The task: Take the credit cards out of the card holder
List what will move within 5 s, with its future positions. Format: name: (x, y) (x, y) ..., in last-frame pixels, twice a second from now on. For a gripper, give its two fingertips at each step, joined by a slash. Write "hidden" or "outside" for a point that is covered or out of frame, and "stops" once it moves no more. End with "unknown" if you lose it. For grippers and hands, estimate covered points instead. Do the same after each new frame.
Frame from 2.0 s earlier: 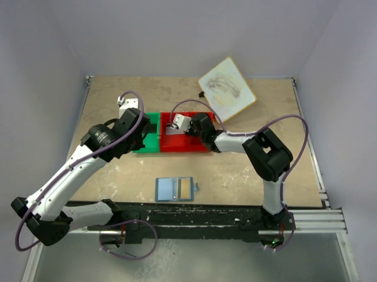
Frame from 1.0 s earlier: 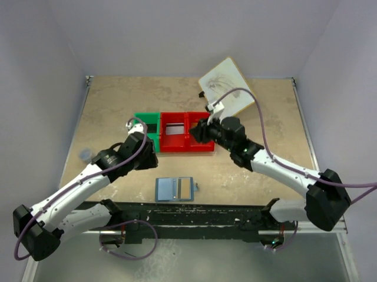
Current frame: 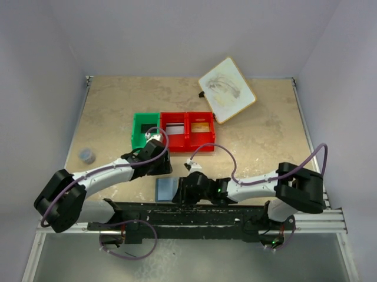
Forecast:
blue card holder: (174, 189) (175, 183) (184, 177) (195, 179) (192, 181) (193, 182) (194, 182) (194, 183) (196, 184) (197, 186) (198, 185)
gold card with black stripe: hidden (183, 177) (184, 169) (189, 173) (185, 175) (186, 175) (186, 177) (187, 178) (189, 180) (192, 184) (195, 183)
robot's left gripper: (160, 171)/(172, 169) (165, 176)/(176, 175) (173, 182)/(183, 181) (187, 196)/(196, 197) (172, 169)/(182, 170) (177, 176)/(180, 177) (180, 184)/(182, 184) (175, 181)/(177, 181) (173, 178)/(175, 178) (190, 176)/(194, 176) (190, 180)/(192, 181)
robot's right gripper: (173, 201)/(177, 200) (176, 191)/(181, 192) (188, 176)/(194, 177) (197, 170)/(207, 172) (193, 175)/(199, 178) (190, 178)/(193, 179) (193, 179)/(193, 180) (192, 180)/(192, 180) (195, 182)/(195, 182) (199, 185)/(199, 185) (202, 183)/(202, 183)

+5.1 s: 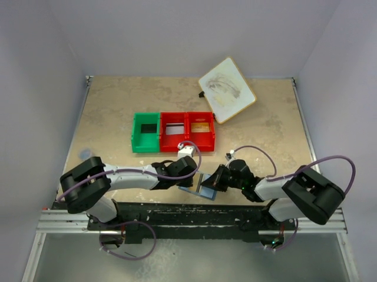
gold card with black stripe: (196, 183) (195, 181) (195, 181) (197, 181) (199, 181) (202, 172) (208, 158) (213, 144) hidden hidden hidden
robot's left gripper: (190, 180)/(192, 181) (190, 180)/(191, 180) (190, 175)/(191, 175) (189, 174)/(190, 174) (188, 174)/(190, 174) (189, 174)/(190, 174) (184, 174)/(185, 174) (169, 162)/(181, 161) (156, 164)/(172, 162) (151, 164)/(168, 161) (147, 163)/(164, 160)
robot's right gripper: (202, 183)/(202, 183) (200, 180)/(200, 180) (201, 181)/(201, 181) (202, 179)/(202, 179) (205, 179)/(205, 179) (202, 177)/(202, 177) (211, 169)/(211, 169) (214, 140)/(214, 140) (202, 128)/(202, 128) (198, 126)/(198, 126) (198, 125)/(198, 125)

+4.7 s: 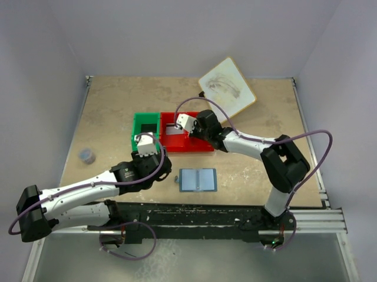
robot's left gripper: (150, 163)/(167, 160) (143, 162)/(161, 159) (139, 161)/(156, 157) (138, 162)/(156, 157) (140, 162)/(157, 158) (152, 164)/(168, 162) (165, 168)/(180, 167) (165, 172)/(181, 171) (164, 172)/(181, 171) (156, 165)/(173, 161) (133, 145)/(152, 138)
robot's right gripper: (199, 128)/(199, 128) (198, 124)/(198, 124) (198, 122)/(198, 122) (199, 123)/(199, 121) (197, 125)/(199, 118) (200, 130)/(210, 121) (207, 166)/(218, 168) (206, 167)/(217, 171) (205, 171)/(214, 175) (205, 172)/(212, 175) (215, 140)/(231, 143)

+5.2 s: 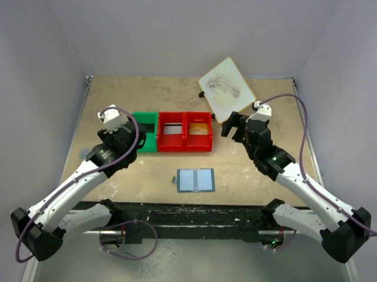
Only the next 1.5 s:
robot's left gripper: (117, 138)/(136, 128) (92, 130)/(112, 118) (77, 122)/(98, 107) (67, 122)/(88, 105)
robot's right gripper: (225, 122)/(245, 126) (253, 95)/(277, 98) (263, 86)/(291, 87) (262, 88)/(290, 87)

